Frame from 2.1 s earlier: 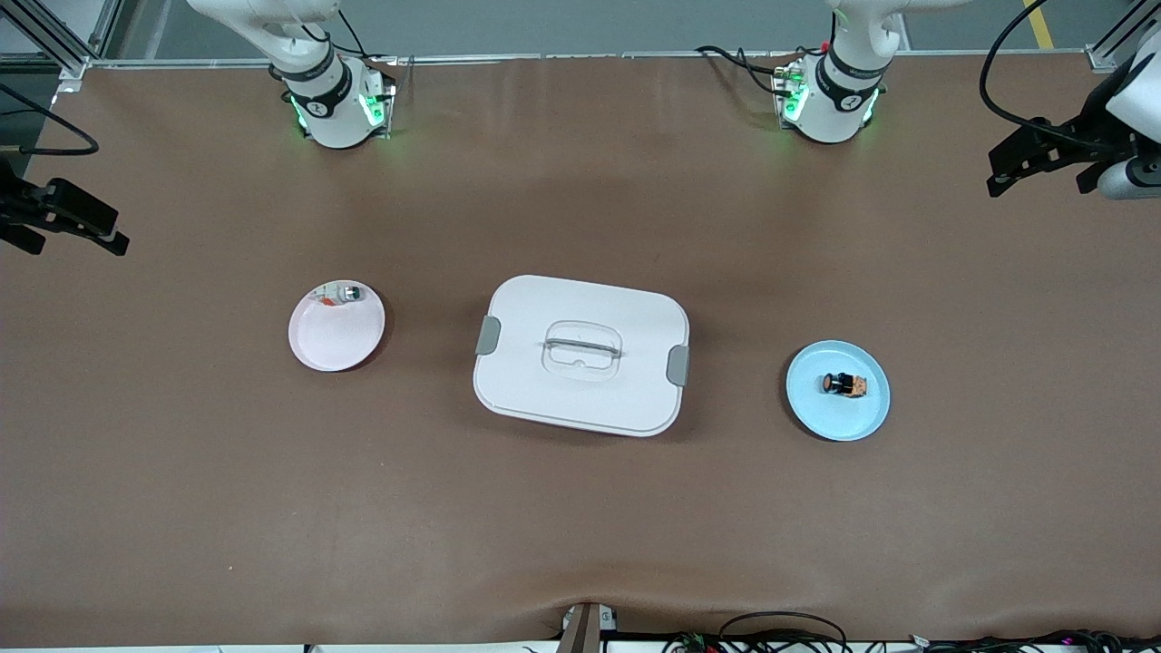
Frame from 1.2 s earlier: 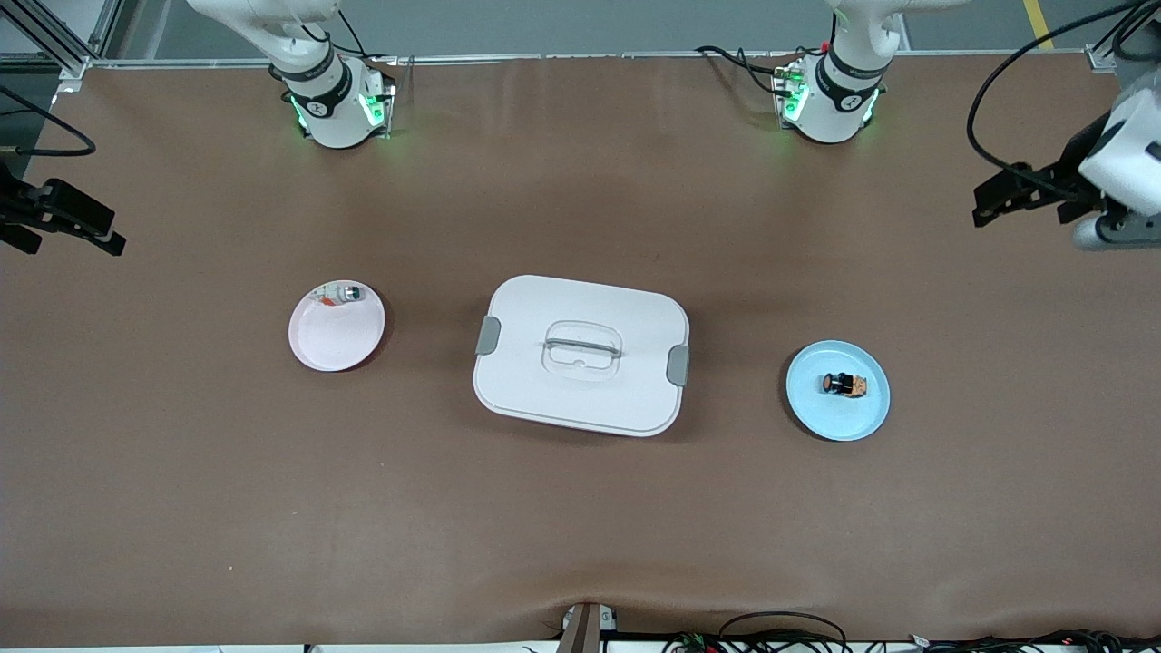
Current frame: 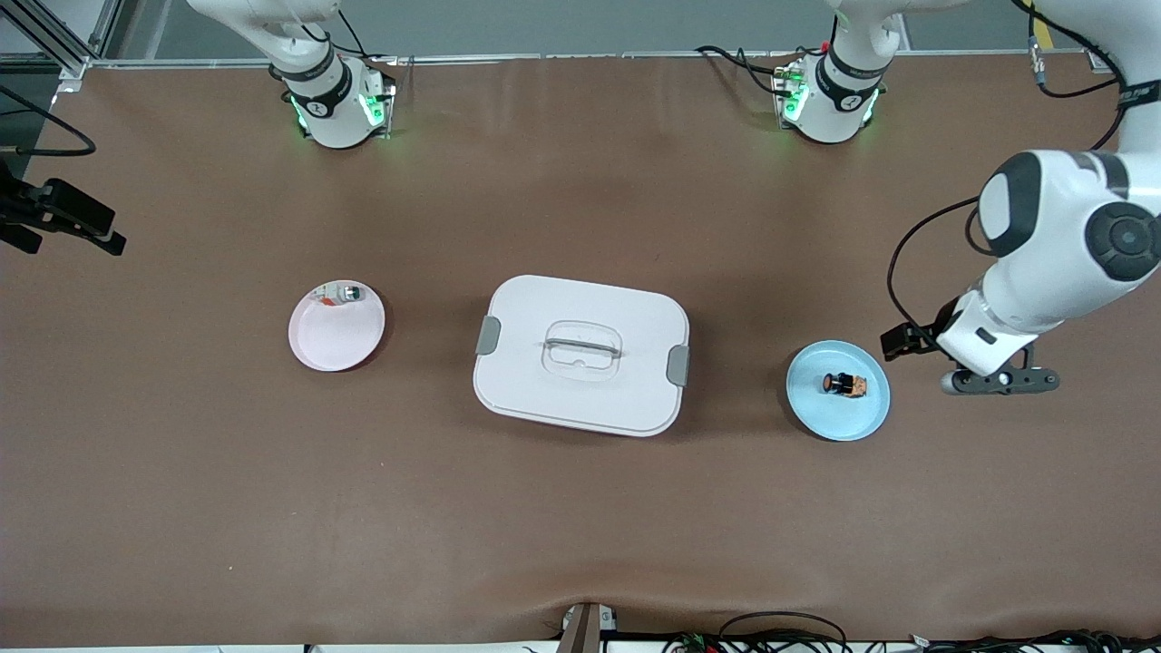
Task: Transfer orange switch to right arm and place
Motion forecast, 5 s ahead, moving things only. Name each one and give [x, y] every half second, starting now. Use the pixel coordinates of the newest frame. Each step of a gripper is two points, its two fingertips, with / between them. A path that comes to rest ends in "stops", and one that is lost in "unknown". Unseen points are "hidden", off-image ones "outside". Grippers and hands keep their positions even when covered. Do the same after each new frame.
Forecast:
orange and black switch: [845, 385] [845, 385] [845, 385] [845, 385] [845, 385] [845, 385] [845, 385] [844, 381] [854, 364] [815, 343] [734, 320]
robot's left gripper: [889, 356]/[947, 355] [859, 377]/[911, 376] [844, 384]/[895, 384] [832, 386]/[881, 388] [827, 385]/[874, 388] [824, 383]/[869, 387] [826, 384]/[861, 387] [827, 388]/[864, 392] [836, 365]/[876, 368] [799, 351]/[838, 342] [706, 329]/[739, 305]
robot's right gripper: [40, 246]/[119, 248] [40, 246]/[119, 247] [40, 245]/[118, 247] [40, 245]/[119, 247] [41, 244]/[119, 246] [41, 244]/[119, 246] [41, 244]/[119, 246] [41, 244]/[120, 246] [41, 244]/[119, 246] [35, 245]/[113, 247] [66, 275]/[138, 278]

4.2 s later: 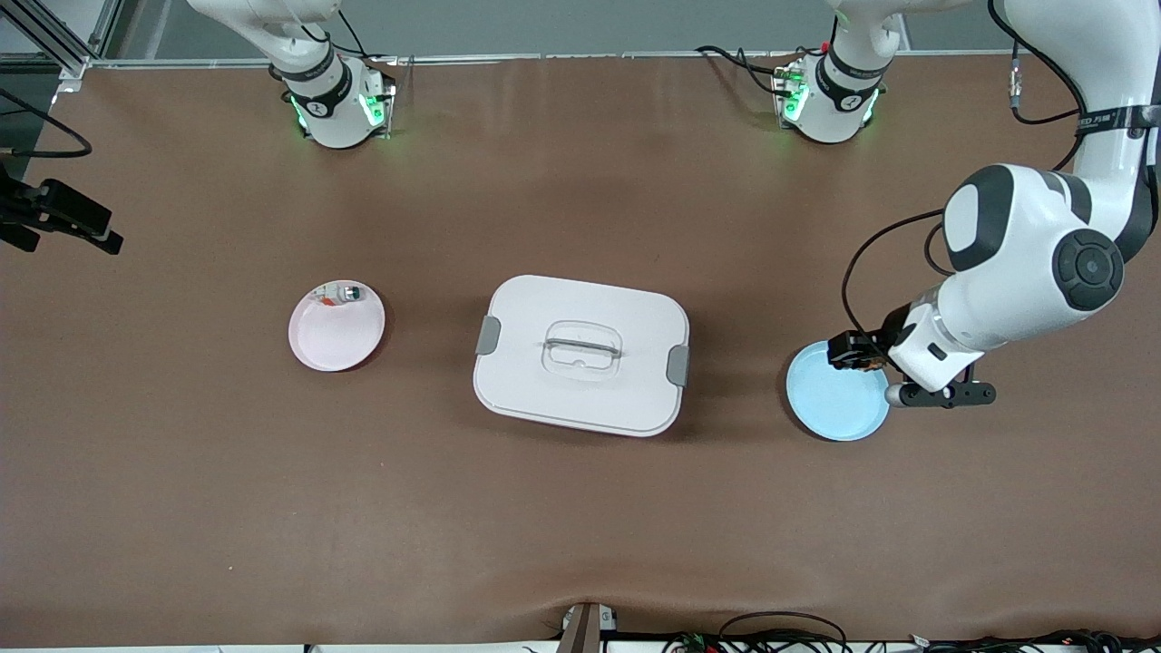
orange and black switch: [856, 355] [775, 332] [694, 308] [614, 284] [577, 268] [569, 261] stops
robot's left gripper: [831, 358]/[871, 357] [755, 341]/[791, 325] [662, 319]/[691, 288] [600, 304]/[619, 265] [567, 295]/[581, 254] [560, 294]/[573, 251] stops
robot's right gripper: [38, 244]/[115, 247] [47, 255]/[123, 258] [83, 287]/[152, 290] [129, 292]/[190, 293] [229, 289]/[264, 293] [333, 269]/[358, 265] [449, 259]/[471, 249] [475, 265]/[500, 249] [515, 273]/[544, 253] [538, 280]/[571, 261] [551, 273]/[584, 253]

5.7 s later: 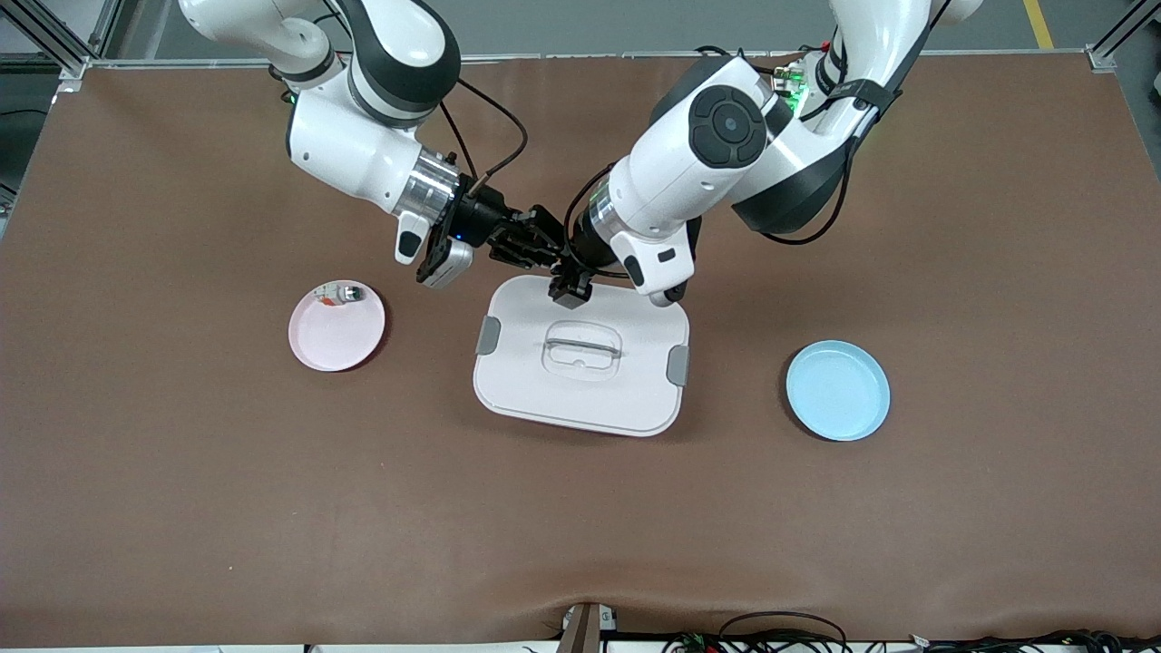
orange and black switch: [564, 256] [564, 258] [564, 287] [524, 285] [455, 279] [430, 292] [392, 308] [357, 313] [356, 318] [354, 324] [349, 326]
robot's left gripper: [555, 292]/[568, 251] [555, 293]/[569, 251] [572, 309]/[593, 255] [680, 320]/[720, 273] [818, 333]/[881, 305] [937, 338]/[1013, 325] [964, 309]/[1045, 303] [993, 256]/[1074, 256] [985, 231]/[1065, 231] stops
robot's right gripper: [573, 269]/[585, 262] [573, 270]/[586, 263] [570, 276]/[584, 267] [529, 280]/[544, 267] [435, 277]/[449, 261] [410, 298]/[420, 280] [372, 317]/[380, 300] [339, 321]/[346, 304] [327, 323]/[333, 307] [341, 330]/[346, 315] [334, 337]/[338, 321]

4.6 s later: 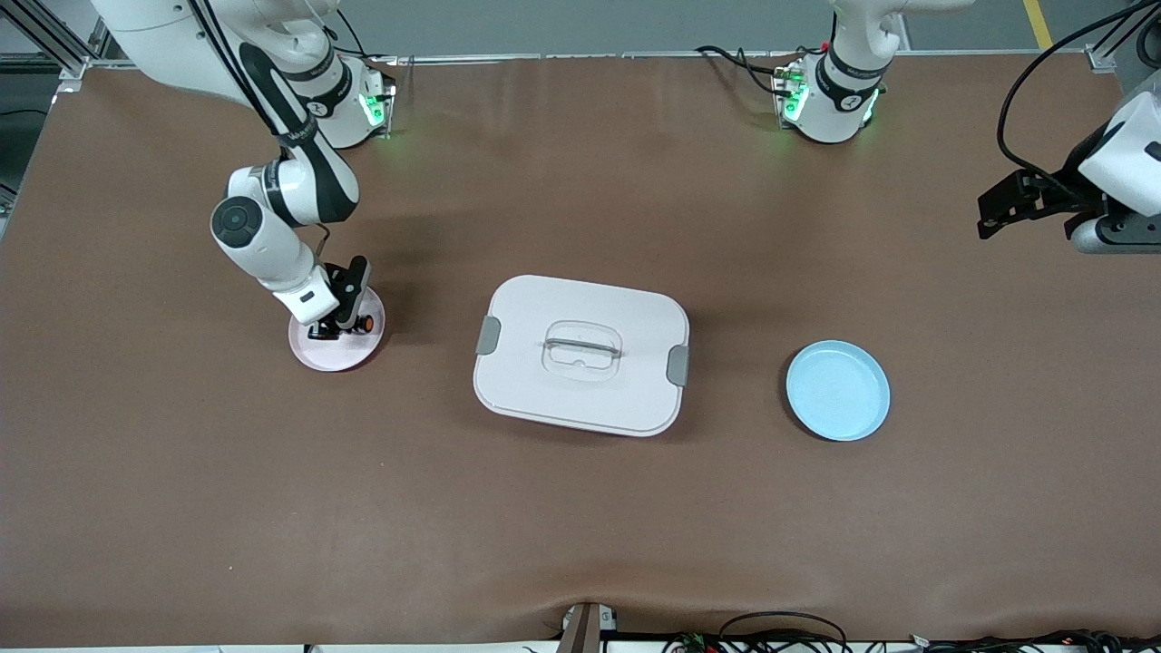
robot's left gripper: [984, 233]/[1064, 233] [975, 232]/[1055, 233] [971, 230]/[1052, 232] [981, 226]/[1063, 227] [984, 226]/[1066, 227] [985, 224]/[1067, 225] [993, 226]/[1075, 225] [992, 225]/[1073, 225] [986, 220]/[1067, 220] [977, 201]/[1060, 203] [978, 197]/[1061, 199]
robot's right gripper: [342, 332]/[347, 316] [329, 337]/[332, 322] [326, 338]/[329, 321] [314, 354]/[322, 310] [250, 327]/[270, 275] [115, 315]/[168, 272] [90, 276]/[158, 256] [39, 262]/[116, 250] [27, 266]/[108, 256] [47, 257]/[125, 262] [59, 236]/[130, 246]

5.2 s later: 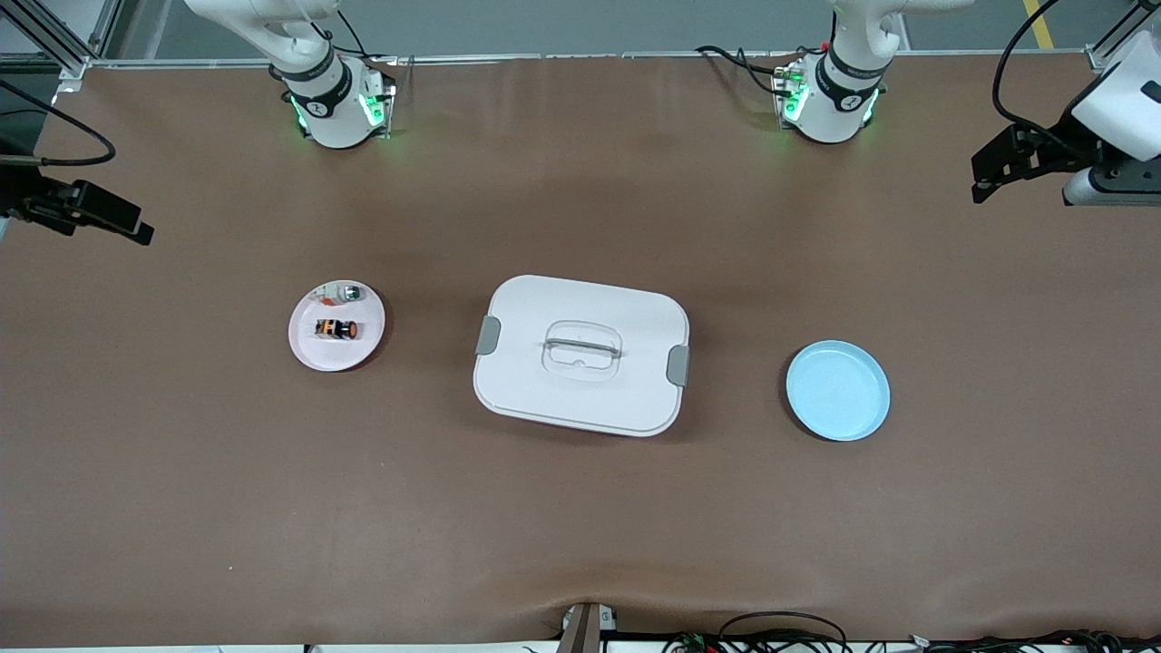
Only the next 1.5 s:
robot's right gripper: [76, 228]/[147, 237] [75, 224]/[145, 234] [61, 233]/[139, 241] [55, 237]/[132, 245]

